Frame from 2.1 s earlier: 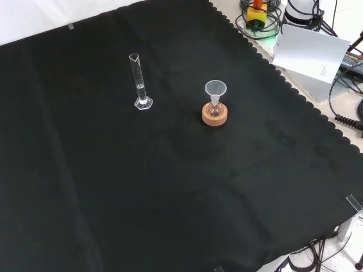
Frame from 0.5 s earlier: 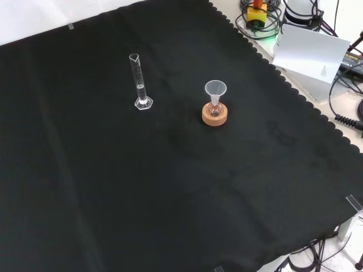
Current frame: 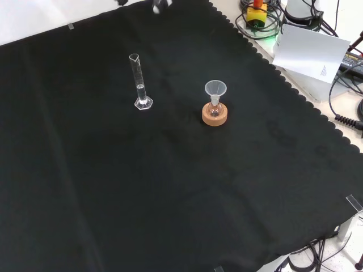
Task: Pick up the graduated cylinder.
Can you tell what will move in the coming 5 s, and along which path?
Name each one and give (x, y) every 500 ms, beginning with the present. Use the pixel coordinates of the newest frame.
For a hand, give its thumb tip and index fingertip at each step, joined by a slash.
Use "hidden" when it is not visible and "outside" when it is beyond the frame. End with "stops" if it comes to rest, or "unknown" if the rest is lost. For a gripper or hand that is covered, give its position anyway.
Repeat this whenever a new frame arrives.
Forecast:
robot hand: (156, 11)/(121, 3) (147, 27)/(110, 17) (147, 26)/(108, 15) (146, 25)/(107, 13) (151, 43)/(112, 35) (156, 56)/(119, 51) (156, 66)/(120, 60) (154, 73)/(119, 69) (152, 76)/(117, 73) (151, 78)/(118, 76) (151, 81)/(119, 78)

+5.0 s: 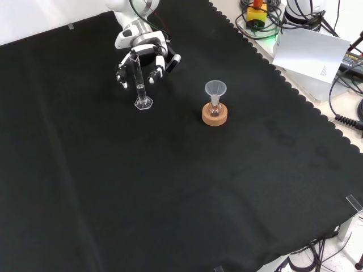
clear graduated cylinder: (140, 83) (140, 83) (140, 83) (140, 83) (140, 83) (140, 83) (139, 82) (138, 82) (140, 83) (141, 77) (141, 73)
robot hand: (151, 81)/(119, 78) (150, 82)/(121, 80) (150, 84)/(123, 82) (150, 83)/(124, 81) (150, 83)/(125, 81) (149, 83)/(126, 80) (145, 82)/(129, 82) (144, 83)/(130, 82) (146, 84)/(133, 81) (147, 82)/(133, 78) (147, 78)/(133, 75)

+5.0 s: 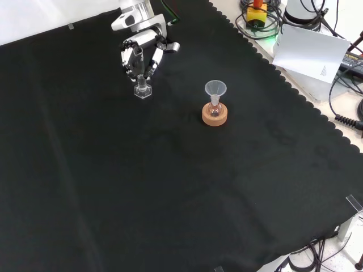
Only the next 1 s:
clear graduated cylinder: (141, 73) (143, 61) (145, 52)
robot hand: (147, 78)/(133, 75) (150, 67)/(135, 64) (153, 58)/(136, 56)

